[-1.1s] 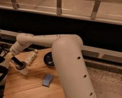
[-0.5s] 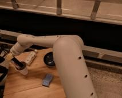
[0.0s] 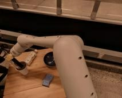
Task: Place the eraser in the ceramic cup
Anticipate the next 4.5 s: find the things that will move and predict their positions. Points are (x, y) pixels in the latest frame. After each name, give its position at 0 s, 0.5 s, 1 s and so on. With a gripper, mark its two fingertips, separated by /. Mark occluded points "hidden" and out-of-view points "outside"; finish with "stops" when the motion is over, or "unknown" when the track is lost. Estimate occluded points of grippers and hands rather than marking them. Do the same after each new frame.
black rectangular eraser: (18, 63) (18, 64) (18, 64) (18, 65) (18, 65) (17, 66) (17, 66) (18, 66) (19, 67) (21, 68)
robot's right gripper: (7, 60)/(8, 60) (7, 61)/(8, 60) (7, 61)/(8, 61) (7, 62)/(8, 61) (7, 63)/(8, 62) (7, 63)/(8, 62) (5, 65)/(8, 62) (4, 66)/(10, 61) (3, 68)/(12, 59) (2, 69)/(13, 58)

